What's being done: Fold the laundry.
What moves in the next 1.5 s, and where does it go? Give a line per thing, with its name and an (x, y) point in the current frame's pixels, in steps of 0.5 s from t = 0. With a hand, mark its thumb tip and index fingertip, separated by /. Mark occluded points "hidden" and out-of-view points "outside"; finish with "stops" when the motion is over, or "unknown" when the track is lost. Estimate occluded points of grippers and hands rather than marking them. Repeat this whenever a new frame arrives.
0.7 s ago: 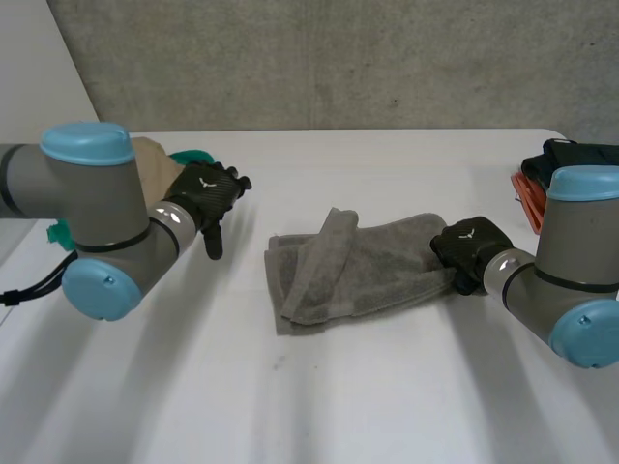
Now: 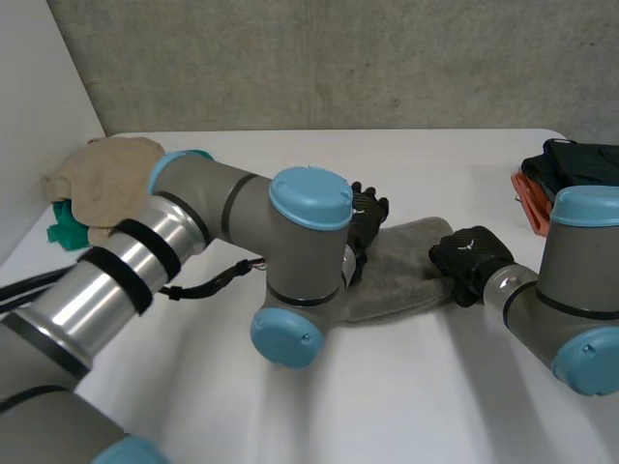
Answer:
gray towel: (353, 275) (354, 275) (394, 284) (359, 286)
left robot hand: (355, 279)/(383, 211) (277, 229)/(275, 165) (259, 226)/(277, 147) (251, 239)/(269, 150)
right robot hand: (457, 293)/(440, 267) (466, 289)/(449, 263) (465, 257)/(451, 243) (317, 219)/(301, 244)

